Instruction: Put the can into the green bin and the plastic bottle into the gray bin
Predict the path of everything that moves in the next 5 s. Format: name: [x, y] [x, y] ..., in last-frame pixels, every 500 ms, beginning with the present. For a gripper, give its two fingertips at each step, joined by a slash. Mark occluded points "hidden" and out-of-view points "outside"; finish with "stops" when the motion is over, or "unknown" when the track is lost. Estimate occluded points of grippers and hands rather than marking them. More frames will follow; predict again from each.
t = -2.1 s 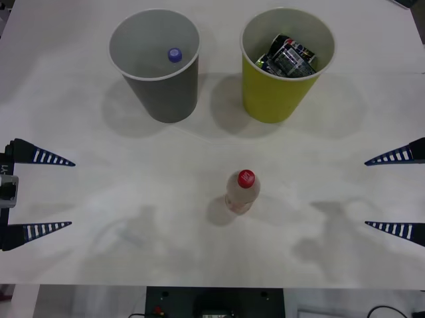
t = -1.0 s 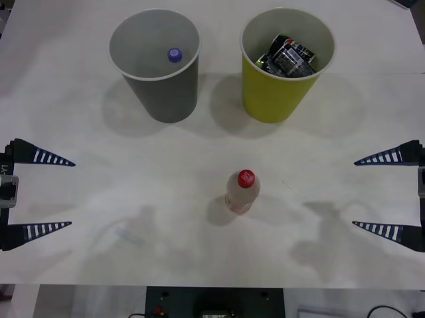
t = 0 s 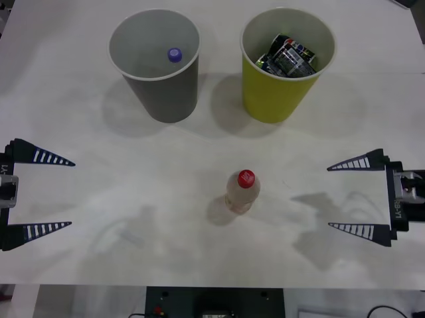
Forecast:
plastic bottle with red cap: [242, 193] [242, 193] [242, 193] [242, 193] [242, 193] [242, 193] [243, 192] [246, 188] [256, 184] [263, 171] [261, 149]
robot's right gripper: [332, 222]/[330, 172] [309, 217]/[310, 169] [282, 213]/[286, 169] [260, 215]/[265, 171] [244, 215]/[250, 172] [232, 212]/[240, 169] [234, 199]/[237, 181] [236, 194]/[237, 185] [250, 189]/[251, 180] [261, 185]/[263, 177] [266, 172]/[269, 164]

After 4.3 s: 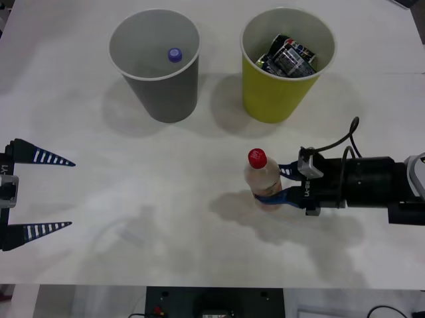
plastic bottle with red cap: [264, 181] [262, 159] [260, 137] [254, 109] [223, 61] [187, 23] [163, 9] [147, 22] [145, 61] [148, 73] [150, 69]
robot's right gripper: [257, 188]/[258, 179] [266, 179]/[268, 171] [260, 159]/[263, 152] [246, 126]/[250, 118] [218, 74]/[223, 68] [179, 31]/[186, 26] [148, 9]/[156, 5] [135, 5]/outside [124, 24]/[160, 3] [154, 21]/outside [206, 36]/[229, 9]

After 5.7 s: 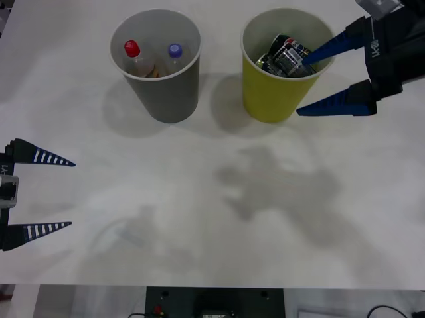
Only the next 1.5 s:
robot's right gripper: [293, 100]/[299, 58] [342, 148]/[337, 98] [368, 191]/[359, 136] [378, 215]/[368, 159]

